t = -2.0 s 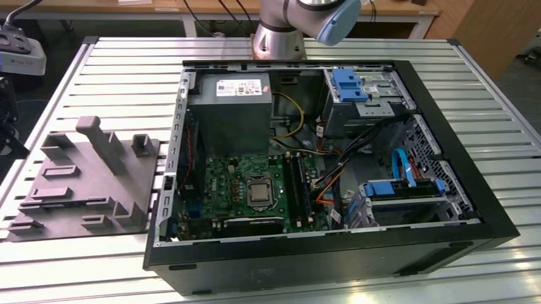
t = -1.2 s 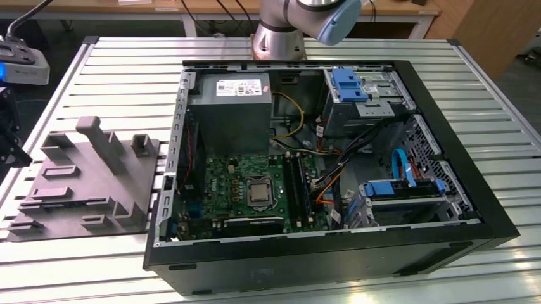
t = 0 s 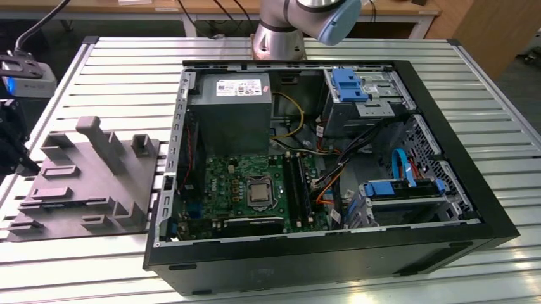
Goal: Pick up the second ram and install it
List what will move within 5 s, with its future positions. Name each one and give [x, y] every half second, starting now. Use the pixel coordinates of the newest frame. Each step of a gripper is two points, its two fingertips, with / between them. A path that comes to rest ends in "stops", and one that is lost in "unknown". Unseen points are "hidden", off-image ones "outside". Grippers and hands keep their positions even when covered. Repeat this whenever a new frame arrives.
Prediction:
gripper: [36, 181]/[36, 181] [39, 184]/[39, 184] [43, 187]/[43, 187] [45, 189]/[45, 189] [49, 193]/[49, 193] [52, 194]/[52, 194] [54, 196]/[54, 196] [55, 197]/[55, 197] [57, 199]/[57, 199] stops

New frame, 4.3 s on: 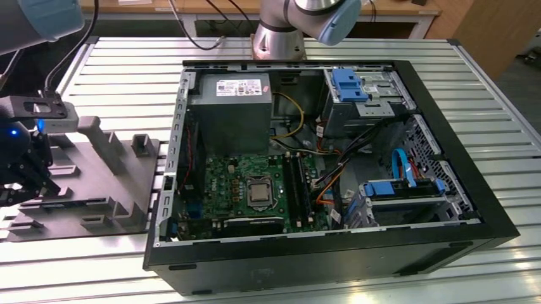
gripper: [57, 200]/[57, 200] [56, 201]/[56, 202] [56, 202]/[56, 202] [56, 202]/[56, 203] [58, 197]/[54, 208] [59, 196]/[54, 210] [60, 198]/[55, 212] [62, 200]/[58, 214] [64, 202]/[60, 216] stops

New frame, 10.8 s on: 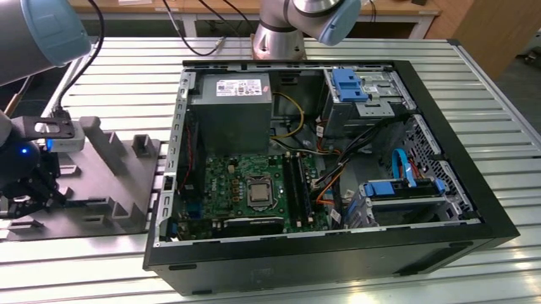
RAM stick: [65, 203] [65, 203] [65, 203] [65, 203] [65, 203] [65, 203] [63, 202] [62, 201] [61, 200] [59, 198] [53, 193]
gripper: [64, 209]/[64, 209] [64, 209]/[64, 209] [64, 209]/[64, 209] [64, 208]/[64, 209] [64, 208]/[63, 209] [64, 208]/[63, 209] [63, 208]/[63, 209] [63, 208]/[63, 209] [62, 207]/[62, 208] [57, 203]/[56, 204] [49, 197]/[49, 198]

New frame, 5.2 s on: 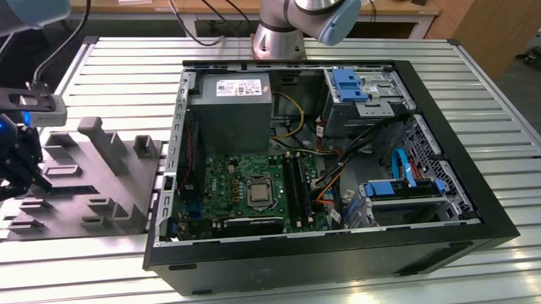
RAM stick: [51, 191] [40, 183] [31, 175] [23, 167] [15, 157] [7, 147] [0, 138] [0, 130] [0, 125] stops
gripper: [46, 195]/[46, 196] [37, 188]/[37, 189] [27, 181]/[27, 181] [17, 173]/[17, 174] [6, 164]/[6, 165] outside outside outside outside stops

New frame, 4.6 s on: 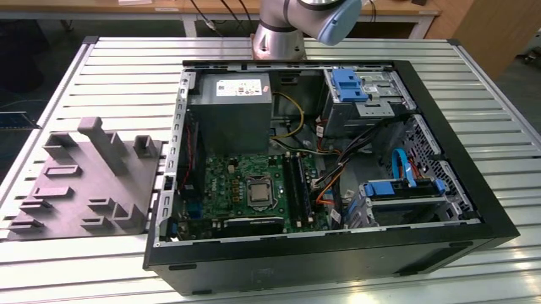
RAM stick: [0, 122] [0, 121] [0, 121] [1, 121] [6, 121] [22, 120] [39, 120] [58, 119] [77, 118] [95, 118] [107, 117]
gripper: outside outside outside outside outside [12, 127]/[12, 128] [31, 126]/[30, 127] [50, 125]/[50, 126] [70, 124]/[69, 125] [90, 124]/[89, 125] [109, 123]/[108, 124]

